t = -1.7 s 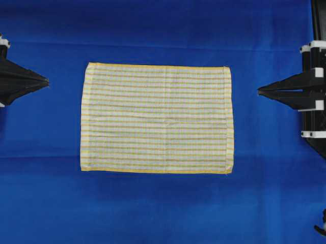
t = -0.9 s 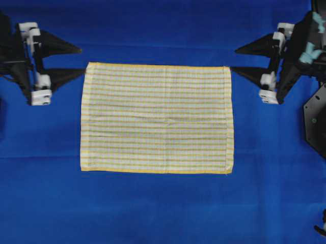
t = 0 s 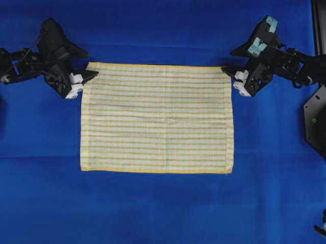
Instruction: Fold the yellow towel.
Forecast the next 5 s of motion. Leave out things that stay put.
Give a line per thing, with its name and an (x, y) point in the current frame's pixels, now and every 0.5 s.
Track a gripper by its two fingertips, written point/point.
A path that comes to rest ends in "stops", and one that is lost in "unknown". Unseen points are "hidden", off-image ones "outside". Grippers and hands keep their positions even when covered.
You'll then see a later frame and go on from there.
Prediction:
yellow checked towel: (157, 118) (157, 118) (157, 118) (157, 122) (157, 129) (157, 137) (157, 142) stops
robot's left gripper: (88, 54)/(98, 74) (92, 64)/(94, 68) (93, 66)/(94, 69) (92, 60)/(94, 63) (90, 87)/(90, 90) (84, 124)/(84, 128) (81, 141)/(81, 144) (84, 148)/(83, 152) (85, 139)/(81, 161) (90, 114)/(90, 143) (93, 100)/(96, 128)
robot's right gripper: (222, 69)/(236, 51) (224, 72)/(229, 65) (225, 71)/(228, 66) (225, 65)/(229, 60) (234, 92)/(237, 87) (231, 124)/(232, 118) (228, 149)/(228, 143) (229, 153)/(229, 147) (226, 172)/(228, 145) (221, 151)/(225, 127) (221, 132)/(228, 110)

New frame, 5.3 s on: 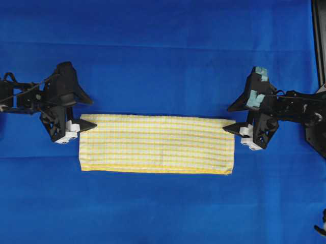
yellow checked towel: (157, 144) (157, 144) (155, 134) (154, 124) (151, 110) (162, 104) (173, 98) (190, 90) (191, 90) (176, 91) (168, 95)
robot's left gripper: (92, 99)/(95, 126) (94, 117)/(94, 121) (92, 118)/(92, 121) (90, 109)/(90, 112) (87, 118)/(87, 122) (105, 154)/(104, 158) (149, 170)/(148, 174) (197, 165)/(196, 169) (198, 164)/(198, 167) (175, 157)/(175, 160) (164, 160)/(164, 167)
robot's right gripper: (223, 128)/(231, 107) (227, 132)/(229, 122) (226, 130)/(227, 125) (228, 123)/(229, 119) (222, 100)/(223, 96) (210, 50)/(213, 46) (197, 22)/(200, 18) (196, 6)/(199, 2) (195, 9)/(198, 5) (175, 11)/(178, 7) (160, 17)/(163, 13)

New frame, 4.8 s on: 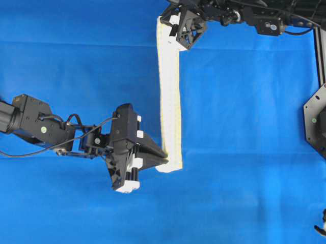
yellow checked towel: (170, 95) (165, 95) (157, 97) (152, 98) (152, 98) (152, 98) (152, 98) (152, 98) (153, 96) stops
robot's left gripper: (167, 159)/(167, 164) (163, 159)/(163, 169) (159, 151)/(158, 180) (135, 121)/(136, 150) (101, 73)/(108, 98) (98, 58)/(106, 82) (113, 18)/(128, 40) (124, 15)/(139, 34) (128, 20)/(138, 33) (134, 30)/(135, 32) (135, 28)/(137, 30)
robot's right gripper: (161, 16)/(163, 12) (160, 17)/(163, 13) (154, 28)/(167, 6) (183, 32)/(197, 9) (213, 49)/(227, 26) (205, 57)/(217, 33) (180, 28)/(197, 9) (171, 31)/(188, 16) (172, 33)/(187, 22) (177, 31)/(181, 28) (177, 30)/(181, 28)

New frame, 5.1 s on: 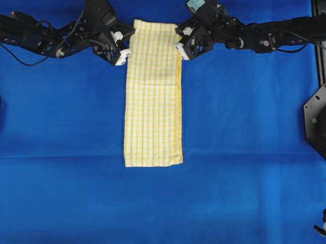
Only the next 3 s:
yellow checked towel: (154, 95) (153, 94) (153, 103) (153, 119) (153, 126) (153, 130) (153, 131)
robot's left gripper: (134, 28)/(136, 30) (129, 29)/(130, 31) (135, 52)/(136, 54) (131, 102)/(131, 105) (128, 144)/(127, 147) (127, 151)/(127, 153) (126, 146)/(126, 149)
robot's right gripper: (177, 30)/(181, 27) (175, 30)/(179, 27) (172, 49)/(175, 45) (174, 95)/(176, 90) (176, 131)/(177, 126) (175, 134)/(177, 129) (173, 136)/(175, 131)

